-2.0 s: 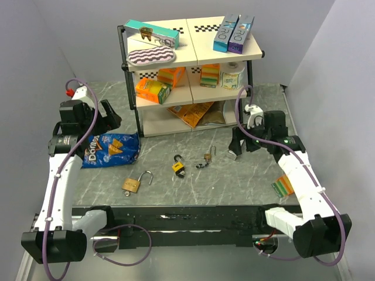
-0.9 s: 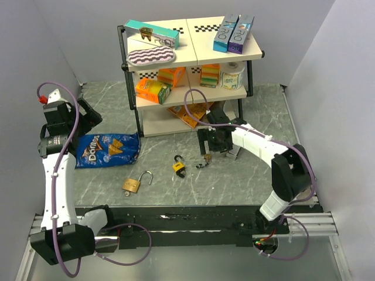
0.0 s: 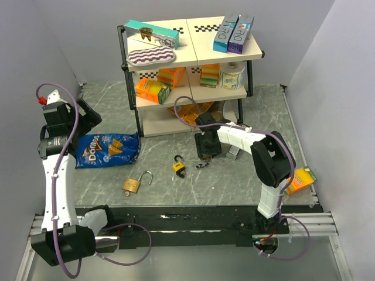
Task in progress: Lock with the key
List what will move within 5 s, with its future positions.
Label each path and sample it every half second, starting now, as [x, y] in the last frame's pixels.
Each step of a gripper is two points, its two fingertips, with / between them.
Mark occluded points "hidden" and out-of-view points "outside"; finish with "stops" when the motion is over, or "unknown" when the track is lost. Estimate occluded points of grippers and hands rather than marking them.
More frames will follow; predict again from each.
small brass padlock: [209, 155] [209, 155] [206, 155] [195, 159] [188, 168] [183, 177] [182, 180] [184, 176] [189, 169] stops
silver key with keychain: [203, 164] [203, 164] [203, 166] [200, 171] [196, 179] [194, 187] hidden [193, 181] [196, 176] [195, 175] hidden
robot's left gripper: [80, 128]/[98, 115] [80, 128]/[98, 115] [89, 130]/[108, 122] [115, 136]/[131, 148] [148, 159]/[149, 180] [172, 169]/[170, 185] [176, 179]/[175, 180] [174, 175]/[174, 175] [179, 169]/[179, 169] stops
robot's right gripper: [201, 158]/[212, 157] [204, 158]/[210, 157] [202, 158]/[208, 156] [195, 166]/[198, 163] [190, 176]/[190, 170] [187, 187]/[186, 181] [187, 190]/[186, 184] [192, 179]/[193, 163] [197, 179]/[196, 159] [193, 177]/[192, 166] [191, 175]/[190, 173]

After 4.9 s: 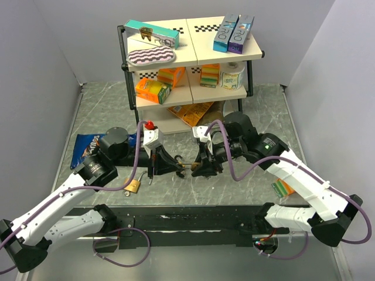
small brass padlock: [190, 166] [190, 168] [191, 170] [189, 169] [183, 173] [183, 173] [183, 171] [180, 171] [178, 172] stops
silver key with keychain: hidden [203, 177] [205, 178] [202, 178] [193, 178] [192, 179] [193, 172] hidden hidden hidden [212, 152]
robot's left gripper: [182, 167]/[182, 167] [182, 169]/[182, 169] [186, 172]/[186, 172] [182, 171]/[182, 171] [173, 174]/[173, 174] [175, 174]/[175, 174] [175, 173]/[175, 174] [171, 172]/[171, 172] [170, 173]/[170, 173] [168, 175]/[168, 175] [169, 176]/[169, 176]
robot's right gripper: [191, 175]/[191, 170] [190, 176]/[190, 174] [191, 178]/[190, 175] [191, 178]/[190, 175] [199, 177]/[198, 162] [193, 177]/[192, 167] [193, 173]/[193, 173] [207, 162]/[207, 162] [210, 146]/[210, 146] [210, 147]/[210, 147] [205, 149]/[212, 138]

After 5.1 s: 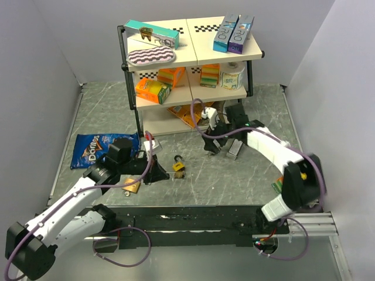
small brass padlock: [176, 175] [180, 175] [180, 173] hidden hidden hidden [197, 153] stops
robot's left gripper: [169, 176]/[169, 176] [175, 176]/[175, 176] [176, 173]/[176, 173] [175, 172]/[175, 172] [149, 152]/[157, 151] [133, 136]/[143, 136] [131, 131]/[141, 131] [131, 128]/[140, 128] [130, 128]/[139, 126] [128, 124]/[138, 124] [127, 124]/[137, 123]
robot's right gripper: [204, 149]/[212, 136] [189, 172]/[190, 152] [183, 180]/[183, 162] [182, 174]/[181, 168] [192, 165]/[195, 159] [197, 160]/[203, 159] [194, 157]/[200, 156] [193, 156]/[200, 156] [190, 155]/[202, 153] [168, 166]/[183, 156] [170, 170]/[184, 160]

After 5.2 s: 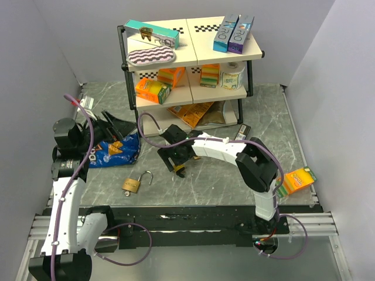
yellow padlock: [179, 166] [179, 166] [183, 165] [186, 162] [187, 175] [185, 182] [184, 186] [184, 186] [184, 181] [185, 172] [188, 167]
black-headed key: [181, 174] [181, 174] [187, 173] [193, 170] [198, 182] [198, 189] [197, 192] [197, 191] [196, 184] [197, 175] [200, 169]
robot's left gripper: [127, 125]/[137, 124] [126, 126]/[137, 124] [127, 126]/[137, 124] [133, 137]/[143, 146] [156, 159]/[158, 182] [173, 173]/[171, 187] [176, 178]/[175, 185] [175, 182]/[175, 184] [174, 182]/[174, 182] [177, 171]/[177, 171] [179, 167]/[179, 167]
robot's right gripper: [170, 170]/[183, 161] [172, 171]/[182, 164] [178, 169]/[186, 164] [183, 160]/[187, 154] [185, 182]/[183, 175] [183, 188]/[181, 183] [182, 190]/[180, 186] [183, 191]/[181, 187] [184, 175]/[183, 162] [195, 178]/[194, 157] [193, 181]/[191, 165]

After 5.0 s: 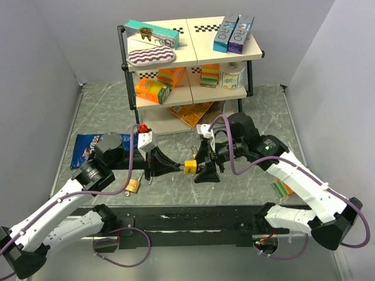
yellow padlock: [188, 167] [189, 166] [188, 169] [188, 173] [181, 174] [175, 175] [175, 175] [174, 173] [172, 170] [165, 163] [155, 152]
black-headed key: [200, 169] hidden hidden hidden [187, 177] [186, 178] [186, 178] [187, 176] [193, 174] [193, 168] [185, 161]
robot's left gripper: [179, 167]/[179, 167] [180, 166]/[180, 167] [183, 170]/[183, 171] [186, 174]/[186, 174] [176, 170]/[176, 170] [169, 175]/[169, 176] [170, 175]/[170, 175] [170, 173]/[170, 174] [166, 171]/[166, 171] [163, 160]/[163, 160] [150, 151]/[150, 151]
robot's right gripper: [194, 181]/[192, 165] [190, 178]/[189, 171] [188, 182]/[187, 176] [189, 188]/[188, 181] [187, 184]/[185, 167] [191, 176]/[190, 163] [185, 178]/[185, 170] [185, 175]/[185, 175] [197, 174]/[197, 174] [193, 165]/[193, 165] [179, 158]/[179, 158]

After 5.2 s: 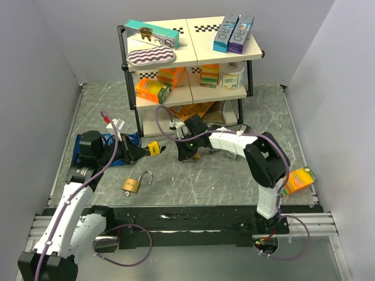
yellow padlock: [152, 149] [154, 153] [157, 157] [161, 164] [170, 179] [172, 181] [174, 183] [175, 184] [176, 185] [178, 186] [179, 188]
robot's left gripper: [148, 151]/[148, 151] [148, 151]/[148, 151] [149, 154]/[149, 154] [155, 163]/[155, 163] [165, 179]/[165, 179] [168, 181]/[167, 181] [169, 182]/[169, 182] [170, 182]/[170, 182] [172, 184]/[172, 184] [173, 185]/[173, 185] [176, 187]/[176, 188]
robot's right gripper: [179, 159]/[179, 159] [182, 156]/[182, 156] [179, 157]/[185, 152] [189, 166]/[193, 149] [188, 185]/[185, 163] [187, 191]/[183, 169] [185, 186]/[183, 173] [184, 188]/[182, 174] [184, 190]/[182, 178] [185, 191]/[183, 182] [186, 192]/[185, 184]

